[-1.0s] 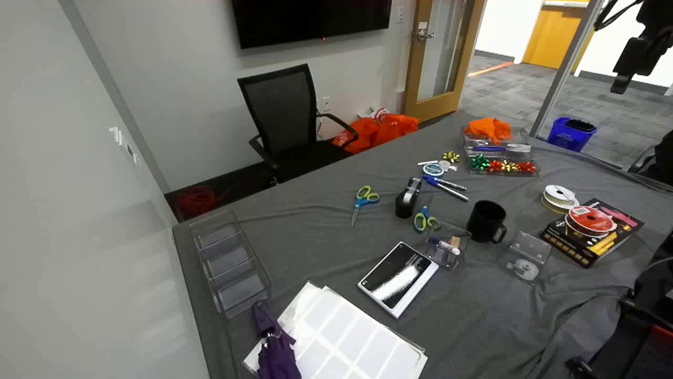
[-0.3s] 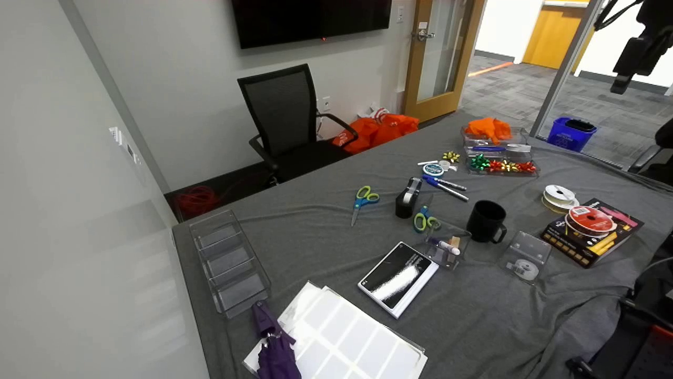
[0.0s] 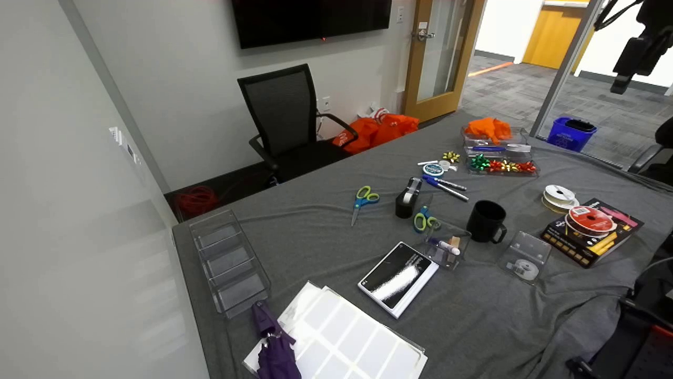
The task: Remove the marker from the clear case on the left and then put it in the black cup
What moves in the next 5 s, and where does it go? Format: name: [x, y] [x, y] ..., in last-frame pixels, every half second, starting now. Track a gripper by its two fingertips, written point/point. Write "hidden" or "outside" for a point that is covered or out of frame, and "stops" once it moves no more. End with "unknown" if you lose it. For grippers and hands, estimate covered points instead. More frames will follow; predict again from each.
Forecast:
gripper: [642, 72]/[619, 89] [622, 87]/[593, 102] [573, 122]/[542, 128] [542, 148]/[510, 149] [542, 148]/[509, 148] [516, 179]/[481, 181] [490, 207]/[457, 209] [479, 224]/[447, 225] [471, 231]/[445, 233] [459, 240]/[451, 240] [451, 246]/[445, 247]

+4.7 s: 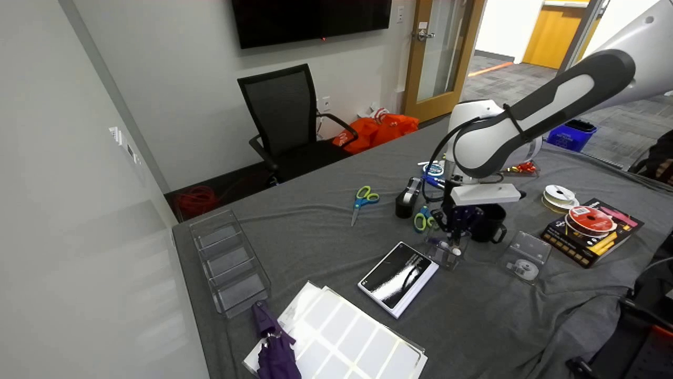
purple marker with white end: [445, 246] [444, 247] [444, 247] [444, 247] [449, 240] [463, 225] [484, 211] [505, 199] [507, 202] [500, 209] [493, 215]
gripper: [456, 243]/[450, 243] [452, 247]/[442, 248] [451, 247]/[441, 248] [450, 248]/[444, 248] [456, 241]/[450, 242] [462, 227]/[456, 227] [491, 205]/[484, 206] [511, 196]/[504, 195] [515, 207]/[508, 207] [505, 213]/[498, 213] [502, 214]/[494, 214]

